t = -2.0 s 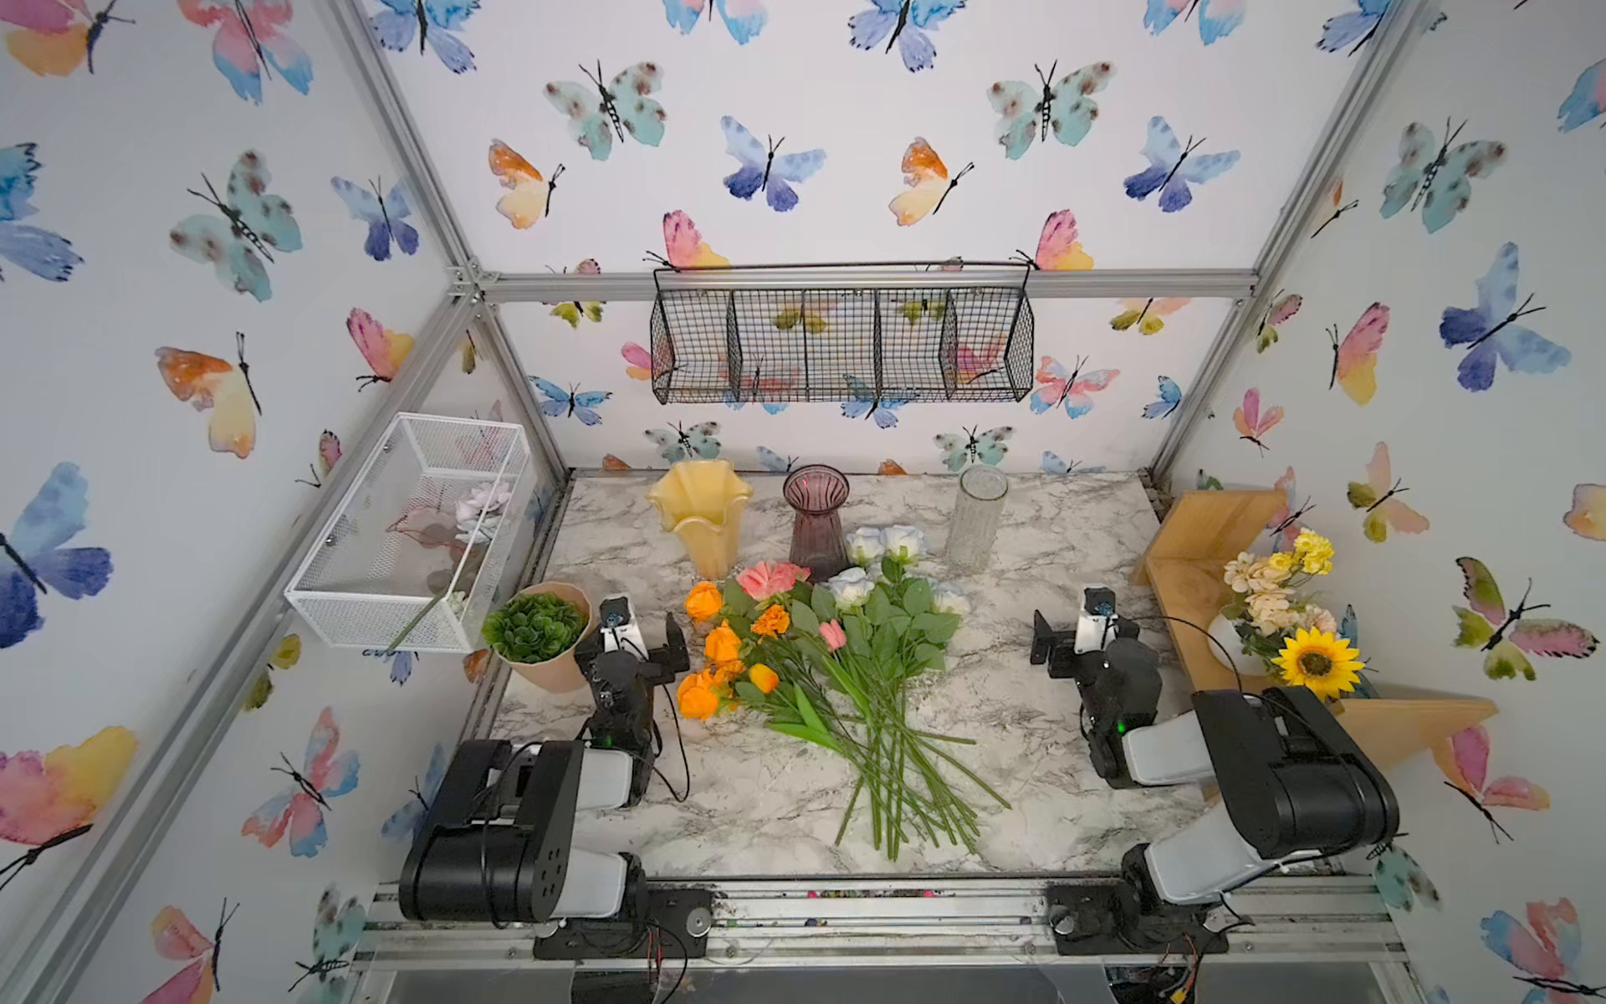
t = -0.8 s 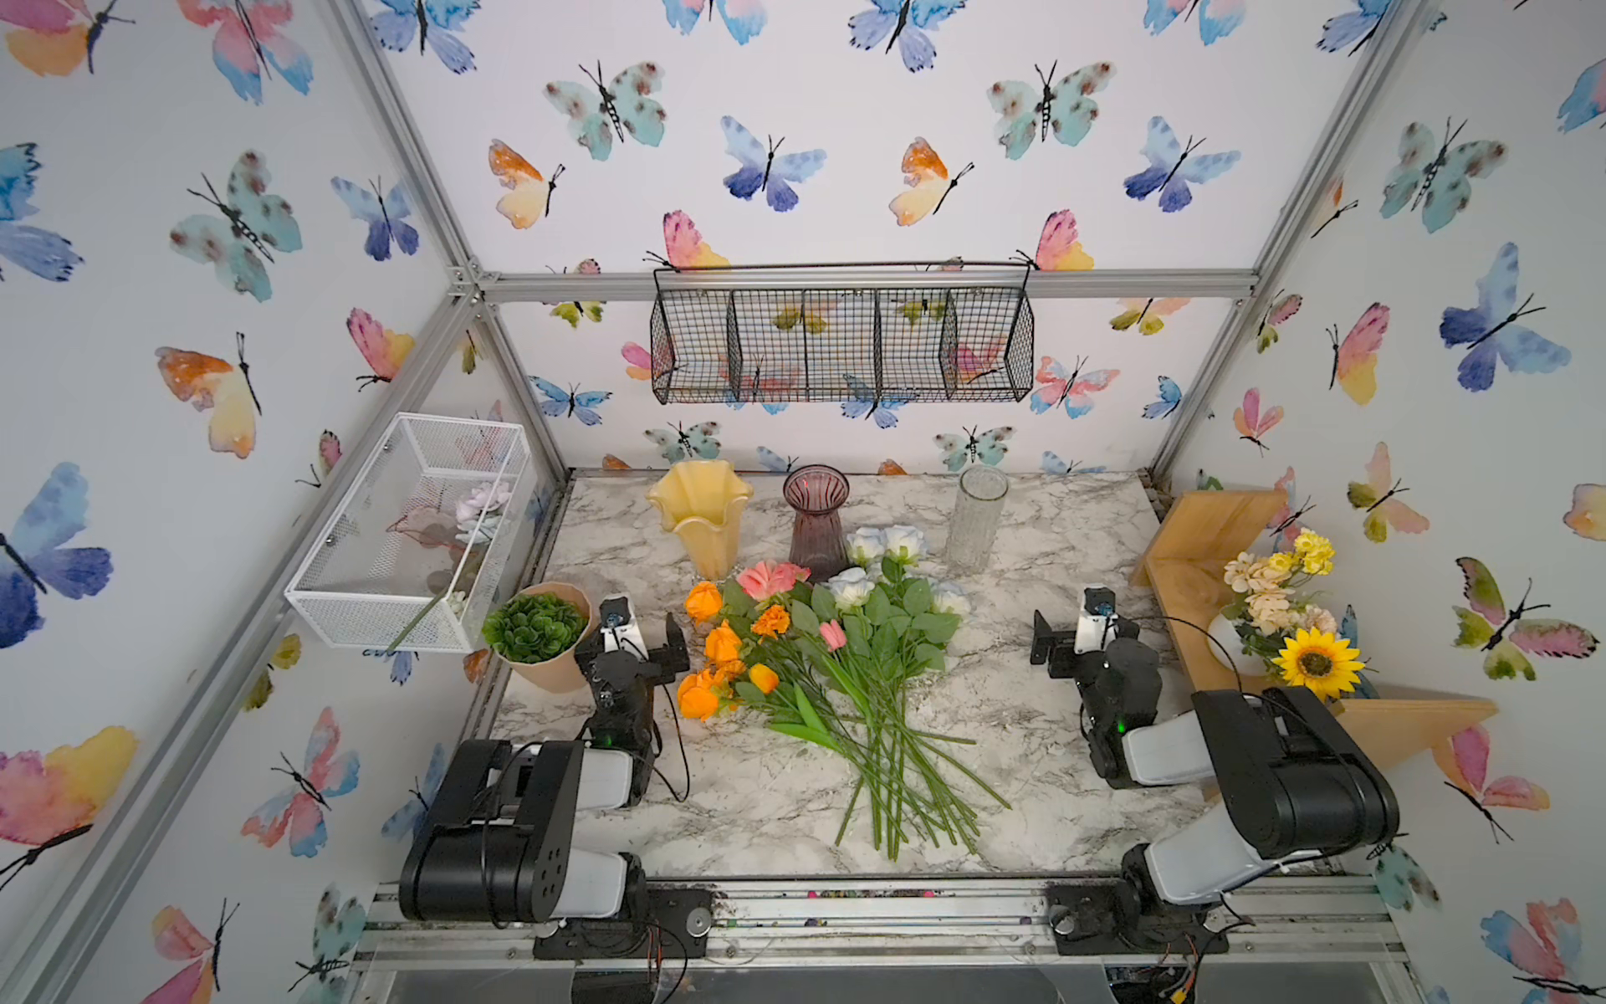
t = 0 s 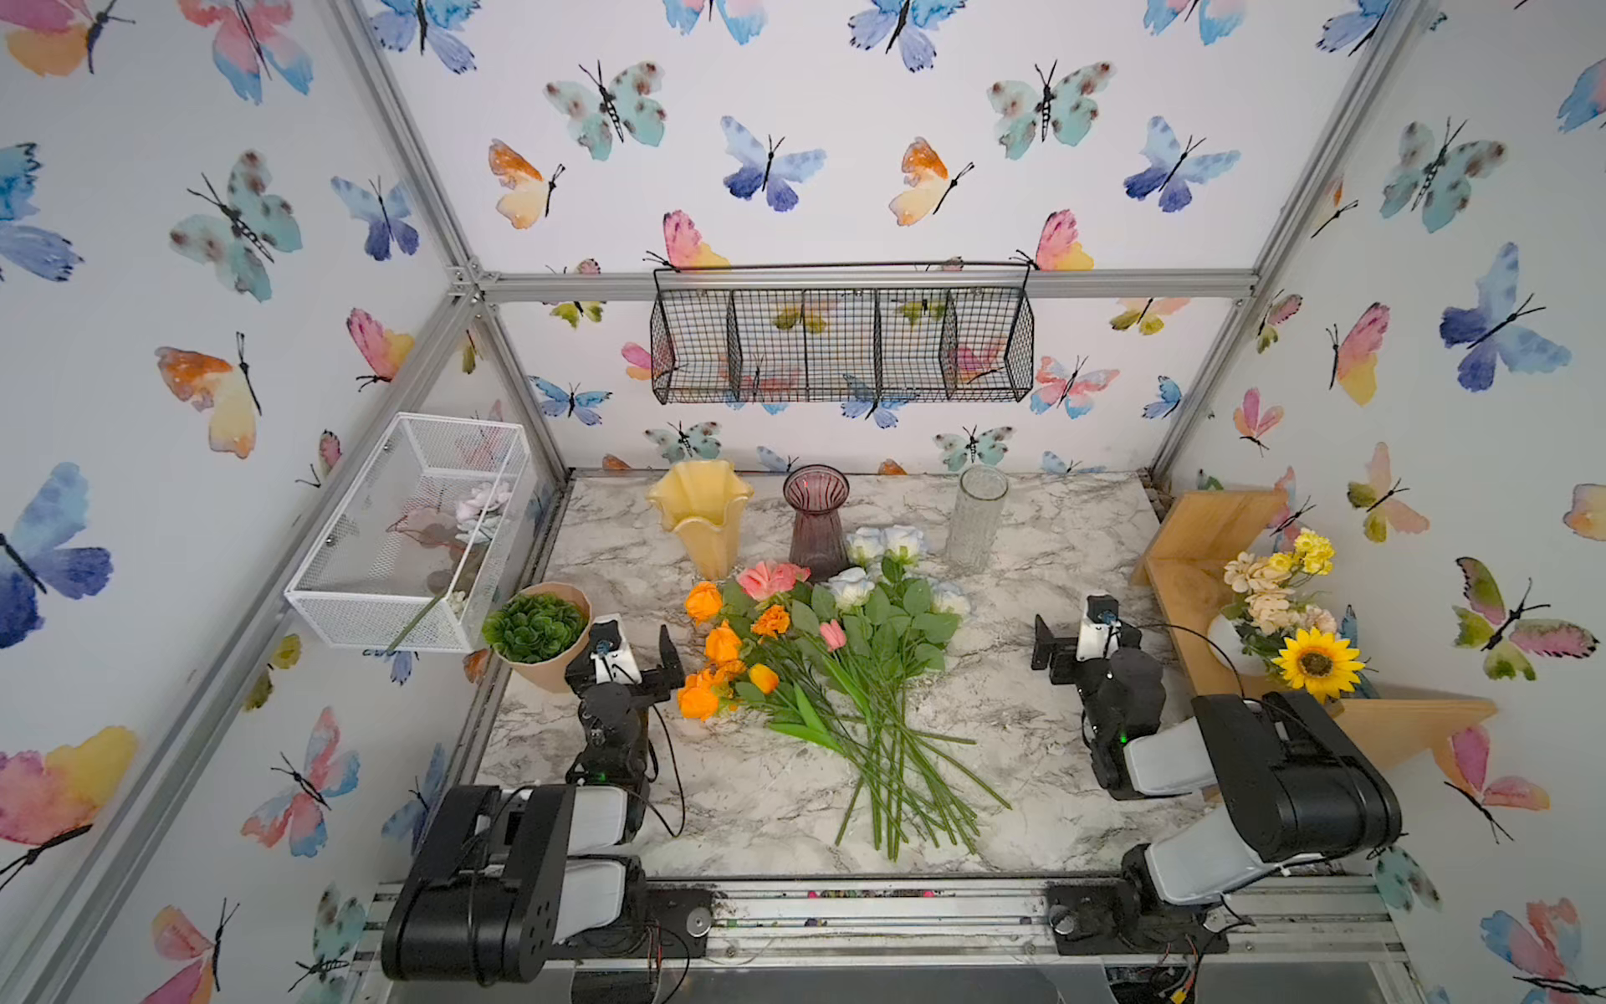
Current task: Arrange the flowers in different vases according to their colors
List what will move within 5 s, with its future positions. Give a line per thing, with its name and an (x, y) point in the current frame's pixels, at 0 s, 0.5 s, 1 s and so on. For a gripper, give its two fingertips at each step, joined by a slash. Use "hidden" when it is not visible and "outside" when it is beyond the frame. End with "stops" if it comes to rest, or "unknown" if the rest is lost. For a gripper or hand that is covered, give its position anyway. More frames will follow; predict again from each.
white rose with shorter stem: (886, 678) (886, 678) (886, 678) (886, 678) (886, 678) (886, 678) (886, 677) (892, 656) (905, 594) (933, 494) (983, 386)
orange tulip: (823, 730) (823, 730) (823, 730) (823, 730) (823, 730) (823, 730) (823, 730) (817, 744) (806, 772) stops
robot's left gripper: (595, 640)/(660, 627) (587, 572)/(650, 545) (595, 605)/(659, 576) (607, 629)/(669, 601) (659, 635)/(712, 622) (681, 641)/(733, 632) stops
robot's right gripper: (1039, 619)/(1103, 616) (1085, 538)/(1156, 543) (1051, 562)/(1104, 586) (952, 633)/(977, 636) (880, 683)/(900, 680) (874, 678)/(886, 676) (879, 681)/(889, 679) (884, 665)/(887, 664) (890, 595)/(892, 594) (912, 473)/(915, 472) (968, 391)/(971, 390)

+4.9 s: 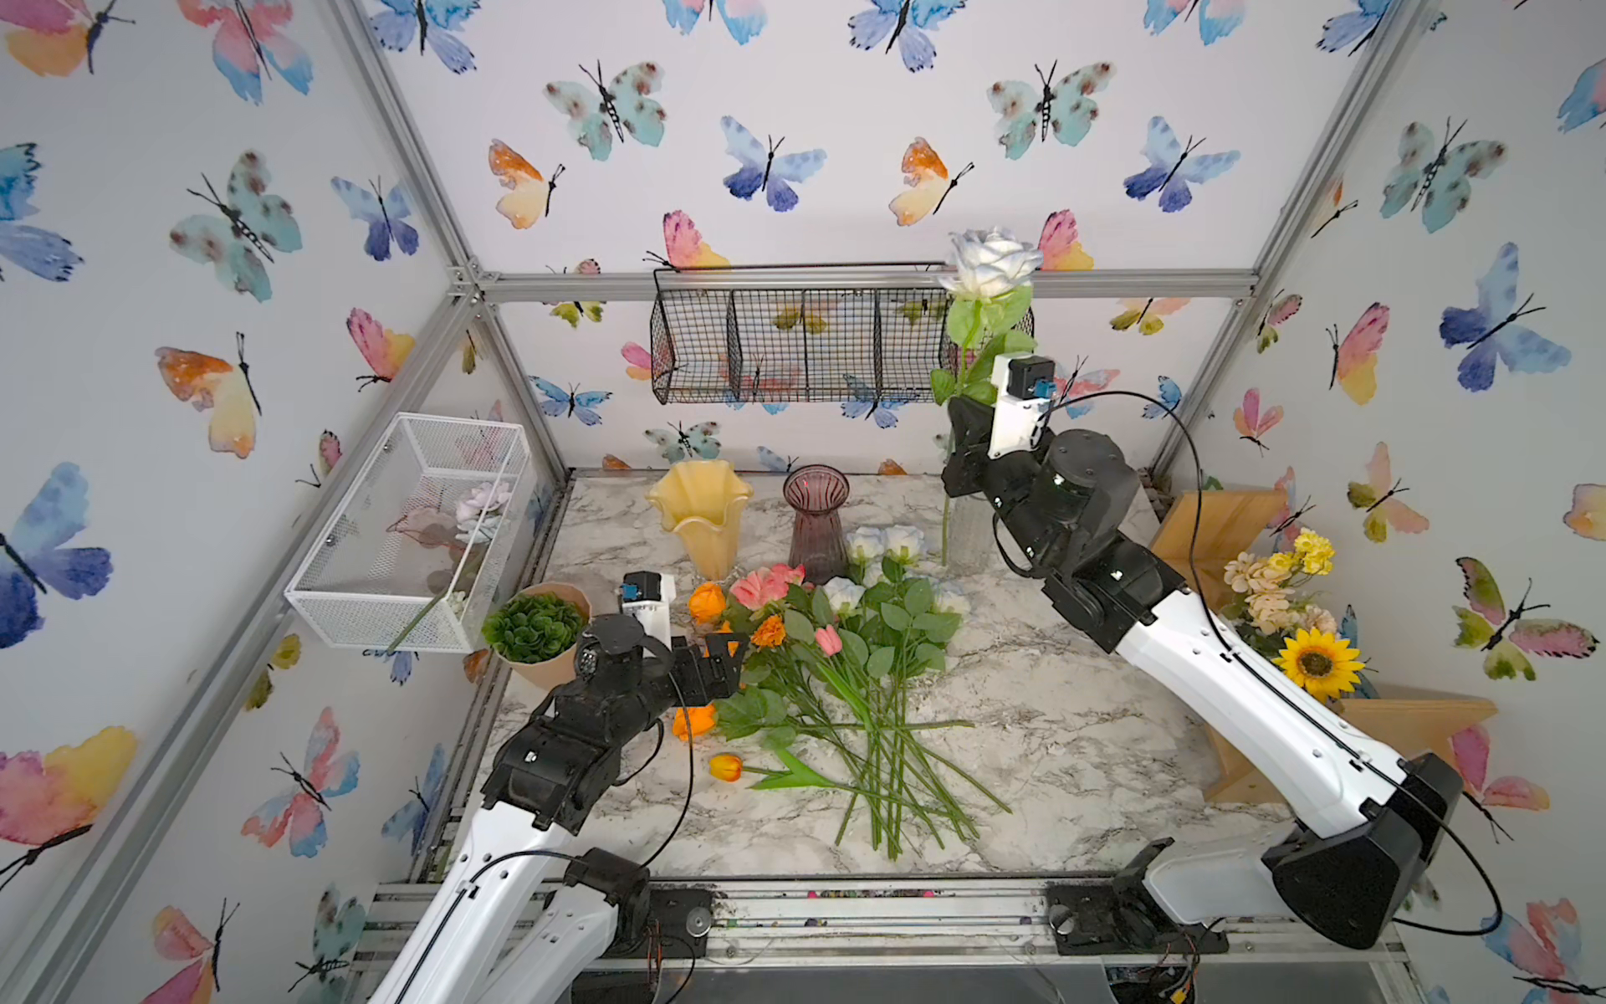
white rose with shorter stem: (969, 394) (1041, 354) (1073, 364) (1053, 389) (1018, 434) stops
robot's right gripper: (955, 400)/(958, 400) (1022, 360)/(1026, 359) (1064, 360)/(1067, 360) (1040, 375)/(1042, 376) (999, 405)/(1042, 415) (1012, 398)/(1064, 412) (1020, 465)/(1067, 478) (946, 644)/(970, 655) (909, 666)/(921, 672) (903, 664)/(912, 668) (900, 649)/(907, 652)

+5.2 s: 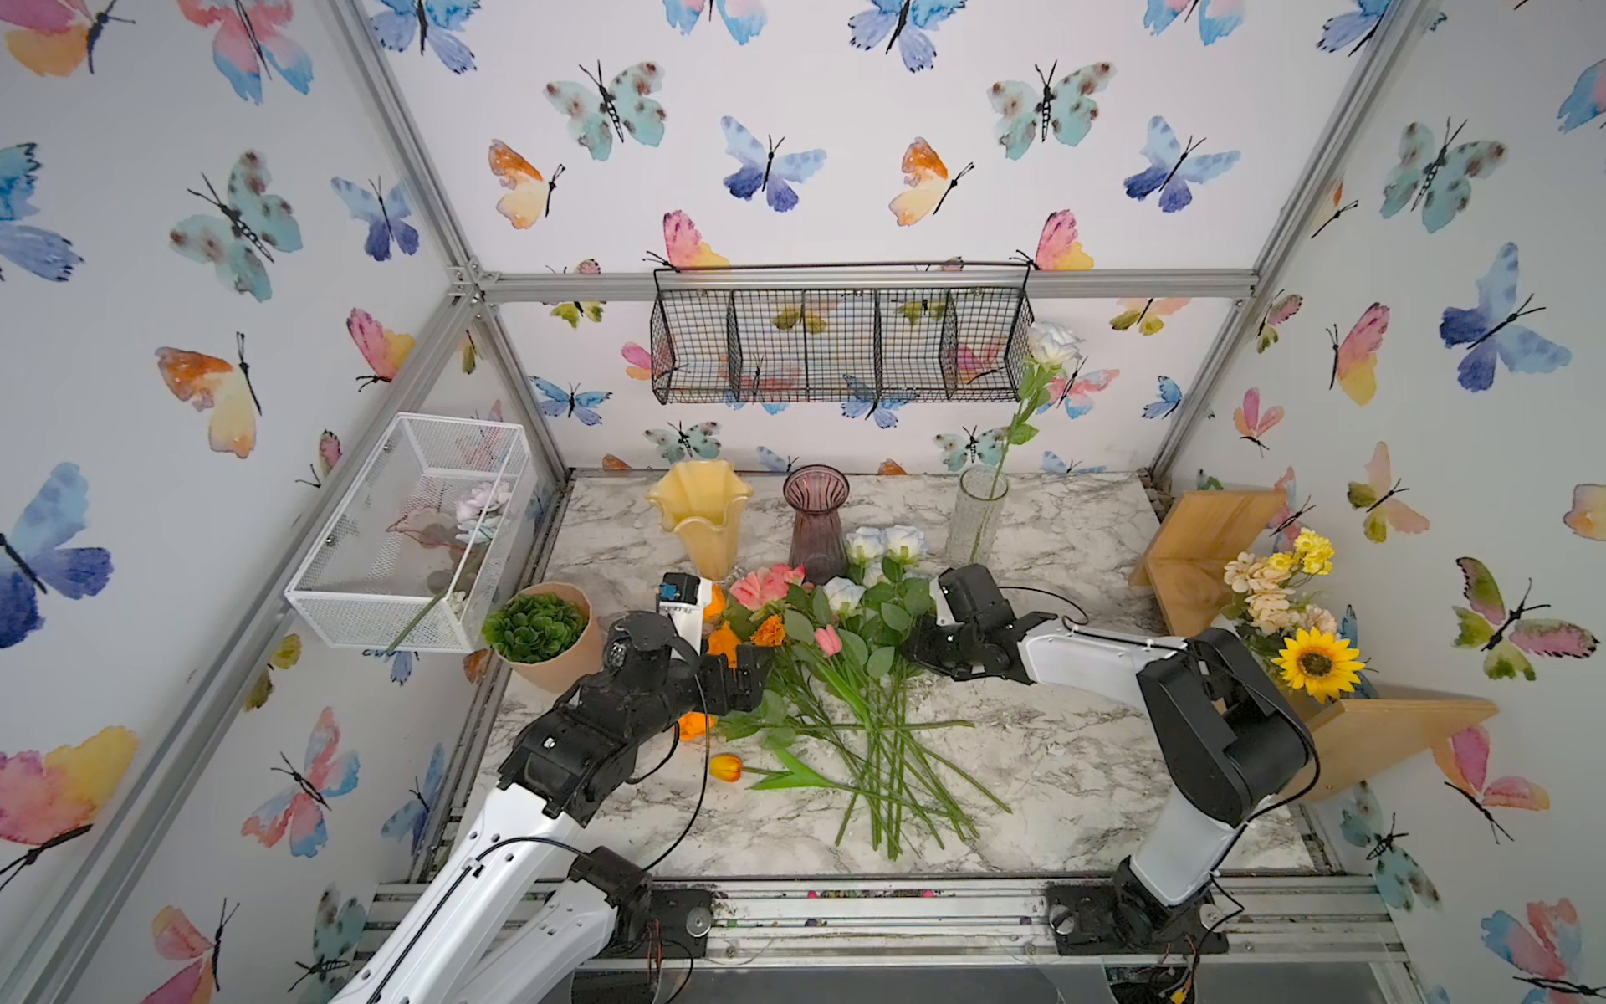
white rose with longer stem: (901, 653) (901, 653) (901, 646) (903, 605) (917, 517) (960, 399) (1034, 303) (1033, 334) (1032, 366) (1017, 398) (1004, 412)
robot's right gripper: (899, 650)/(907, 653) (900, 655)/(907, 658) (902, 650)/(904, 650) (909, 600)/(911, 600) (916, 532)/(917, 532) (947, 436)/(949, 435) (1034, 327)/(1037, 326) (1054, 328)/(1057, 328) (1038, 373)/(1040, 373) (996, 407)/(1032, 407) (1020, 388)/(1072, 393)

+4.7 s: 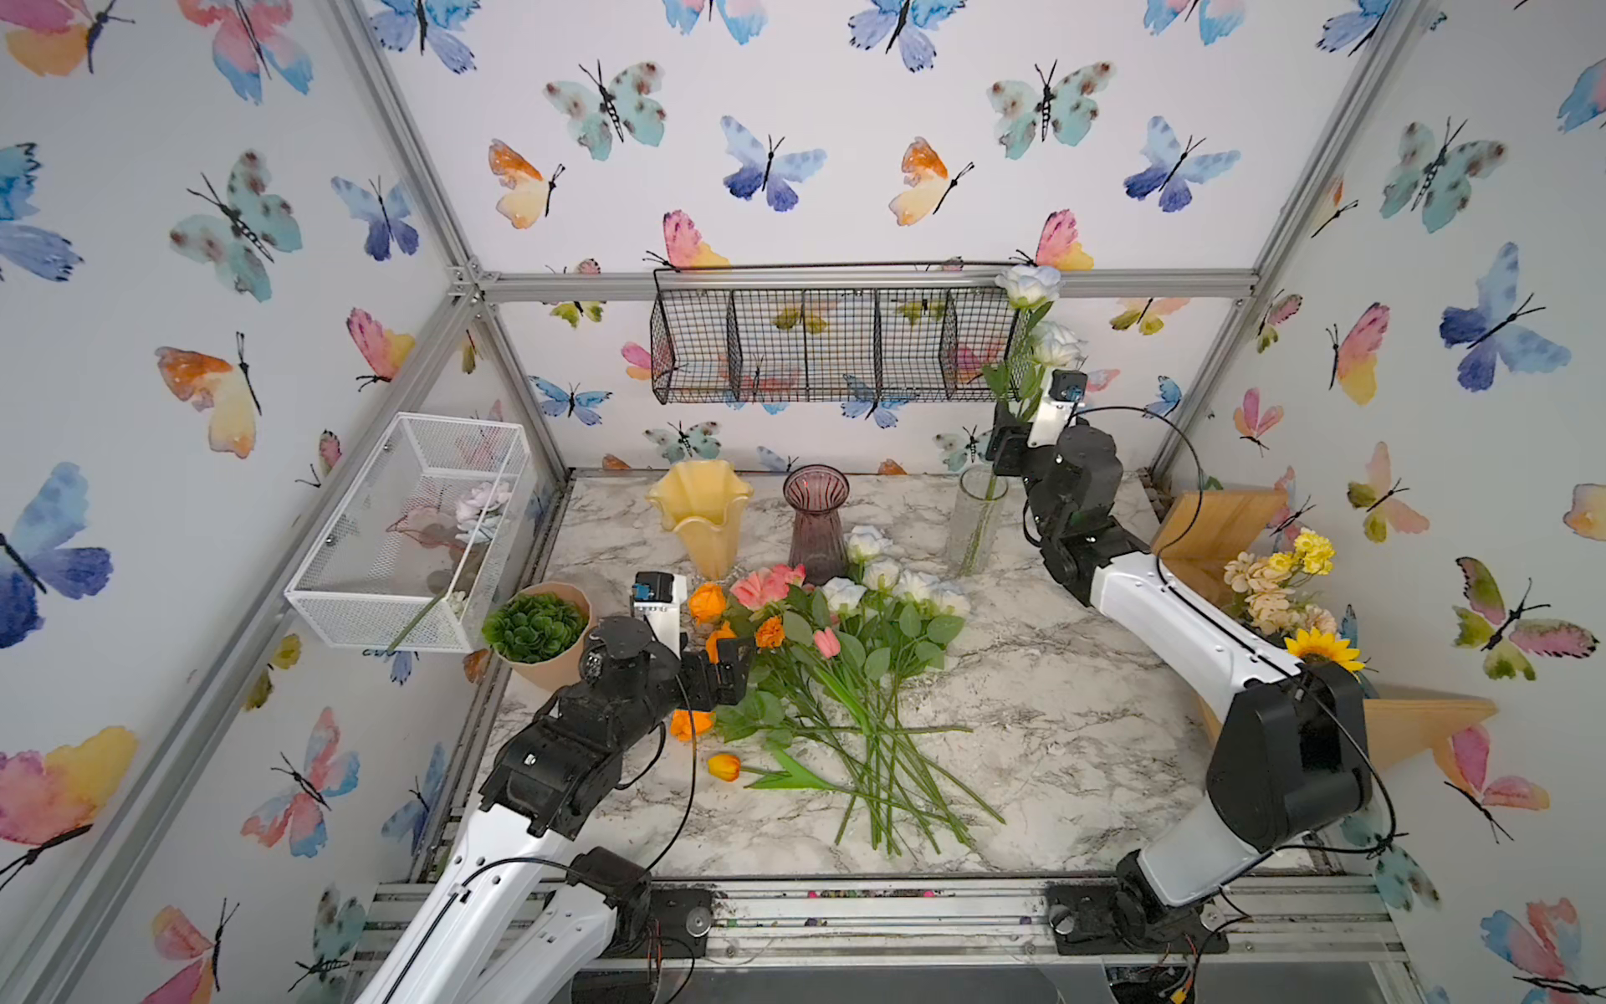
pink rose: (841, 680) (841, 680) (841, 680) (841, 680) (841, 680) (843, 670) (846, 653) (845, 632) (832, 604) (837, 643) (838, 654)
pink tulip: (871, 718) (871, 718) (871, 718) (871, 718) (871, 718) (870, 709) (869, 694) (865, 676) (855, 651) (842, 661) (838, 671)
robot's right gripper: (1000, 403)/(1050, 405) (994, 426)/(1035, 427) (858, 626)/(882, 619) (832, 691)/(848, 685) (837, 701)/(852, 695) (847, 702)/(853, 699) (851, 687)/(853, 685) (844, 658)/(846, 656) (825, 614)/(827, 612) (819, 636)/(833, 626) (843, 665)/(853, 658)

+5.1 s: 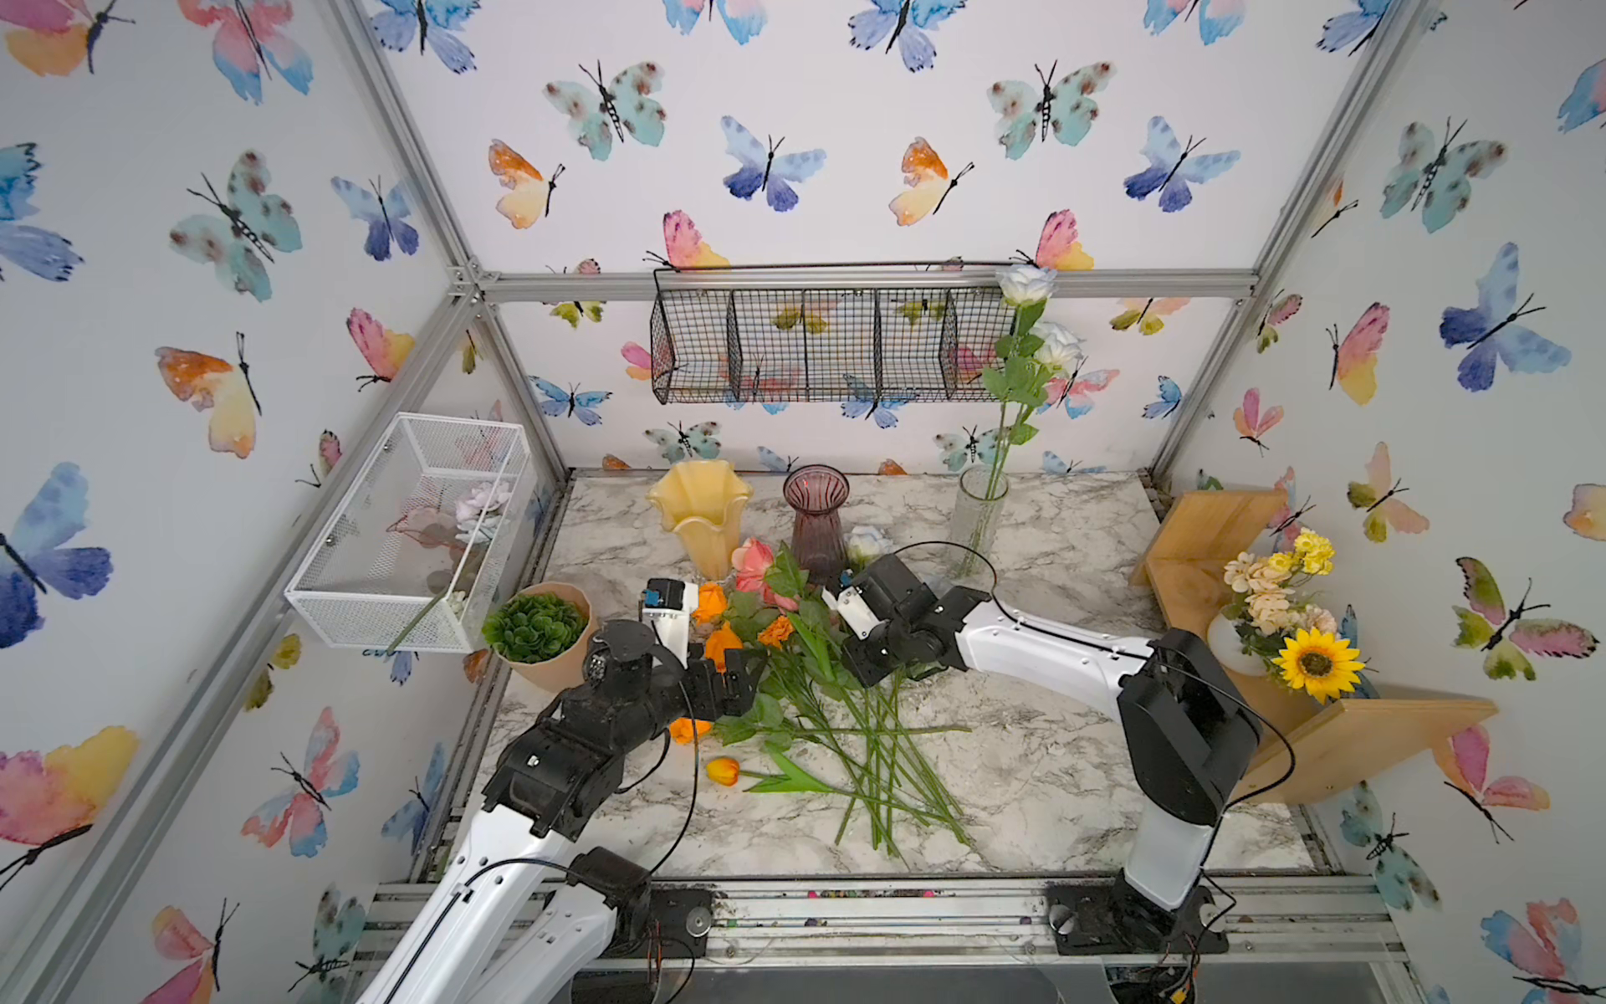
pink rose: (838, 655) (838, 640) (838, 626) (838, 548) (801, 424) (738, 299) (721, 311) (756, 269) (837, 283) (836, 382) (860, 427)
robot's right gripper: (843, 664)/(853, 657) (846, 668)/(851, 664) (850, 643)/(854, 641) (853, 592)/(856, 590) (795, 409)/(799, 406) (726, 321)/(730, 318) (711, 377)/(715, 374) (740, 314)/(744, 312) (826, 338)/(830, 335) (823, 420)/(833, 415) (828, 432)/(861, 419)

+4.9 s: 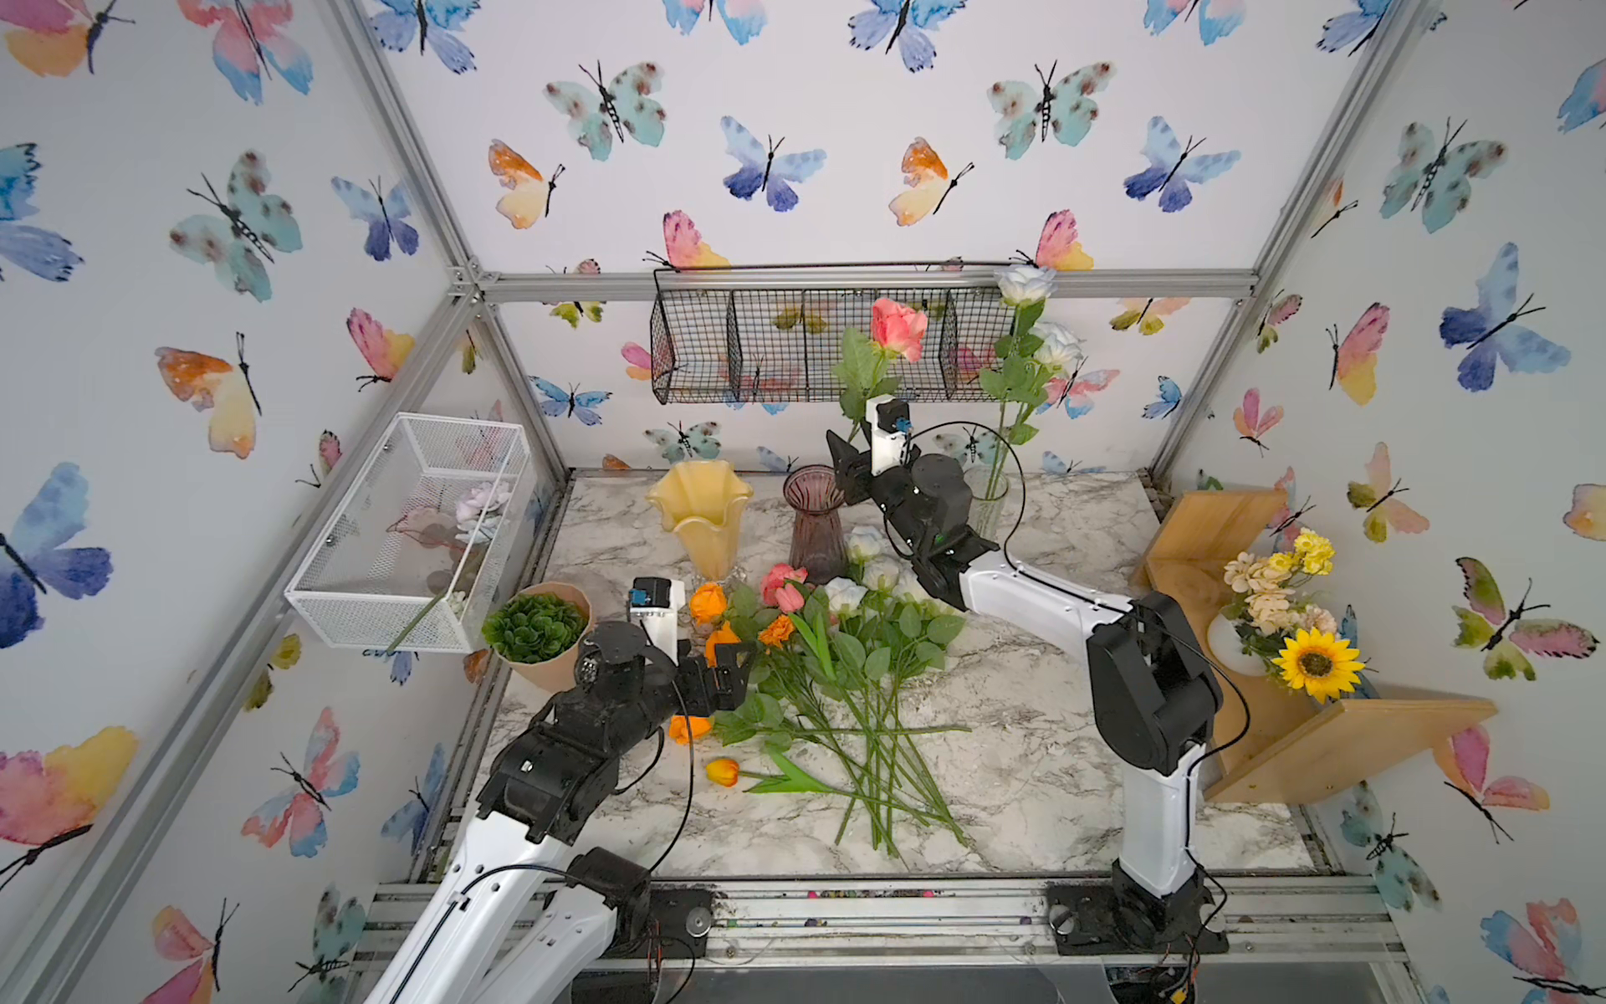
pink rose: (856, 424) (875, 438) (891, 449) stops
pink tulip: (836, 675) (836, 675) (836, 675) (836, 675) (836, 675) (835, 674) (834, 673) (826, 660) (818, 557) (834, 371) (828, 388)
robot's left gripper: (689, 645)/(752, 646) (689, 645)/(752, 646) (708, 653)/(767, 648) (734, 699)/(788, 685) (740, 722)/(791, 707) (733, 731)/(784, 716) (725, 711)/(778, 699) (720, 703)/(776, 693) (704, 660)/(768, 661) stops
robot's right gripper: (824, 433)/(856, 422) (871, 437)/(910, 426) (886, 602)/(911, 596) (854, 706)/(871, 702) (835, 708)/(852, 703) (826, 687)/(838, 683) (830, 684)/(836, 682) (835, 665)/(837, 664) (817, 574)/(820, 572) (827, 368)/(830, 367) (807, 412)/(810, 410)

